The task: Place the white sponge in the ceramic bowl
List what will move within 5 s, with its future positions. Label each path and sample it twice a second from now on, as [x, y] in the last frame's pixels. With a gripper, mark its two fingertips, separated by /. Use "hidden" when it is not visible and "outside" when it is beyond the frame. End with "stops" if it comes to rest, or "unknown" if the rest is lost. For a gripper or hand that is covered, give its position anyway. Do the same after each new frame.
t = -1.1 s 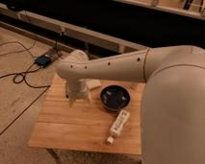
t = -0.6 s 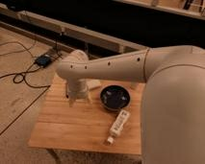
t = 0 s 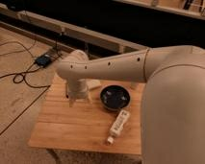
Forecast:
robot's right gripper: [72, 107]/[92, 105] [72, 107]/[92, 105] [72, 107]/[92, 105] [72, 107]/[92, 105] [72, 107]/[92, 105] [72, 107]/[92, 105] [72, 107]/[92, 105] [72, 107]/[92, 105] [72, 99]/[91, 97] [75, 91]/[91, 87] [77, 88]/[91, 82]

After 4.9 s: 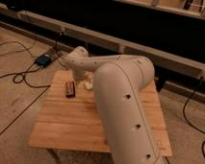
robot's right gripper: [76, 88]/[90, 83] [79, 87]/[93, 82] [80, 88]/[93, 82] [82, 88]/[95, 82] [84, 88]/[96, 82] [89, 86]/[92, 84] [90, 85]/[91, 85] [88, 83]/[89, 82] [90, 80]/[91, 80] [94, 84]/[95, 83] [100, 89]/[101, 89]

